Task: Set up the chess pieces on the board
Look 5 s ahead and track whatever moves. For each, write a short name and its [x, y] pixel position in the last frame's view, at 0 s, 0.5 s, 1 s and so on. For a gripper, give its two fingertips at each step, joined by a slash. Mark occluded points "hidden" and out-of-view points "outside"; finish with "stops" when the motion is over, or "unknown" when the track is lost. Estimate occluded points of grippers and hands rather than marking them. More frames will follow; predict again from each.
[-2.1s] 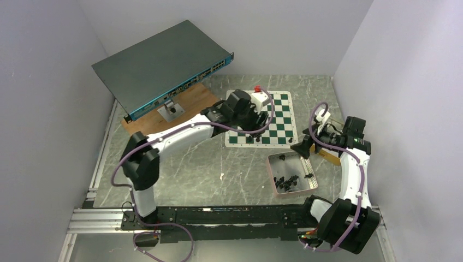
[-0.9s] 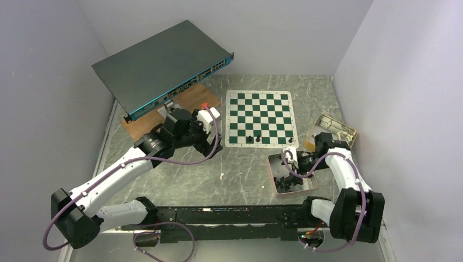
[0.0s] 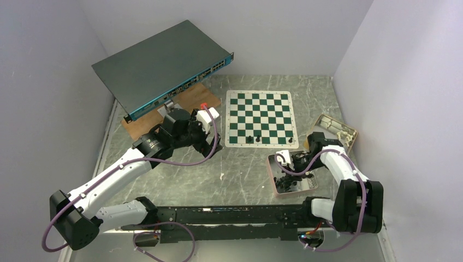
black chess bishop: [282, 179] [282, 179] [282, 179] [282, 176] [282, 165] [283, 149] [281, 140] [277, 138] [275, 137] stops
robot's right gripper: [283, 179]/[282, 173] [282, 180]/[281, 175] [281, 180]/[280, 176] [282, 179]/[281, 177] [283, 166]/[283, 165] [284, 142]/[284, 141] [281, 135]/[281, 134] [279, 135]/[279, 134] [273, 133]/[274, 132] stops

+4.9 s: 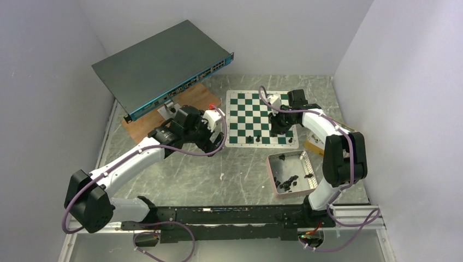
robot's right gripper: [272, 132]/[272, 131] [273, 136]/[274, 135] [272, 137]/[273, 136] [272, 137]/[273, 136] [272, 137]/[273, 136] [272, 138]/[275, 135] [278, 132]/[284, 126] [284, 157]/[285, 147] [281, 177]/[277, 165] [279, 182]/[275, 171] [276, 180]/[273, 173]

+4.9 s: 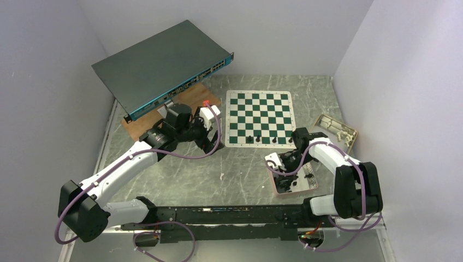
black chess rook: [276, 179] [276, 179] [277, 178] [280, 170] [276, 155] [268, 145] [260, 140] [249, 137] [239, 136] [234, 137] [233, 136]
robot's left gripper: [212, 129]/[224, 146] [213, 129]/[224, 146] [213, 129]/[224, 146] [213, 129]/[224, 146] [212, 129]/[223, 146] [212, 128]/[223, 145] [211, 128]/[223, 145] [206, 125]/[219, 143] [200, 121]/[215, 138] stops
robot's right gripper: [277, 180]/[273, 172] [275, 180]/[273, 176] [276, 179]/[275, 177] [282, 171]/[282, 169] [278, 153]/[278, 152] [267, 144]/[267, 142] [260, 140]/[261, 138] [247, 137]/[248, 136] [236, 136]/[236, 135] [233, 137]/[234, 136] [230, 136]/[231, 134]

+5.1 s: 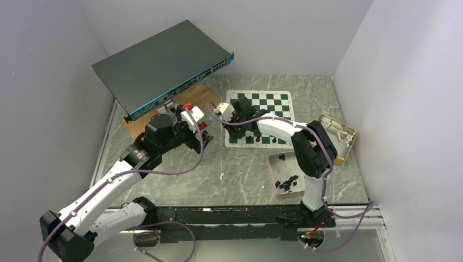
robot's right gripper: [230, 136]/[231, 135] [231, 137]/[231, 136] [231, 137]/[232, 136] [231, 138]/[232, 137] [231, 138]/[232, 137] [231, 139]/[232, 137] [229, 143]/[235, 134] [246, 132]/[249, 120] [278, 157]/[279, 141] [291, 176]/[288, 160] [298, 182]/[294, 170]

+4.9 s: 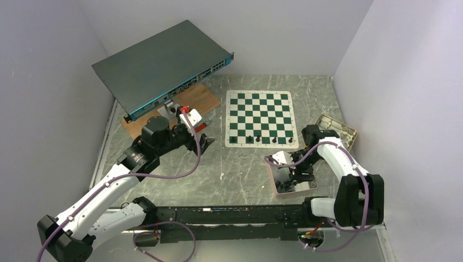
tall black chess piece: [292, 179] [291, 179] [289, 178] [286, 173] [285, 170] [283, 170] [286, 167] [285, 165] stops
robot's left gripper: [200, 121]/[214, 139] [199, 121]/[214, 139] [200, 121]/[214, 139] [200, 121]/[214, 139] [203, 123]/[216, 141] [219, 131]/[230, 146] [249, 153]/[259, 160] [268, 159]/[278, 161] [273, 162]/[282, 163] [277, 162]/[283, 163] [279, 163]/[280, 163]
robot's right gripper: [298, 182]/[294, 170] [297, 180]/[294, 171] [294, 176]/[293, 172] [292, 171]/[291, 169] [292, 168]/[292, 165] [290, 171]/[290, 169] [295, 168]/[295, 167] [292, 167]/[293, 165] stops

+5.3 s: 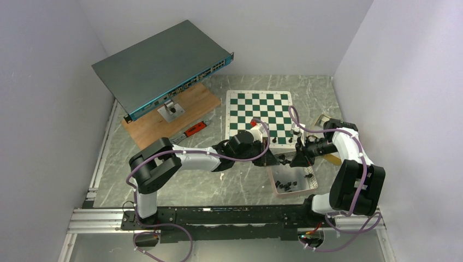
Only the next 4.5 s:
tall black chess piece: [284, 162] [270, 159] [252, 153] hidden hidden hidden hidden hidden hidden hidden
robot's left gripper: [279, 163]/[279, 163] [269, 160]/[269, 160] [251, 153]/[251, 153] [255, 141]/[255, 142] [261, 137]/[261, 137] [265, 137]/[265, 137] [266, 136]/[266, 136] [265, 138]/[265, 138] stops
robot's right gripper: [290, 165]/[291, 163] [293, 164]/[294, 163] [295, 166]/[296, 165] [296, 169]/[296, 168] [296, 170]/[297, 169] [295, 170]/[298, 167] [300, 166]/[303, 163] stops

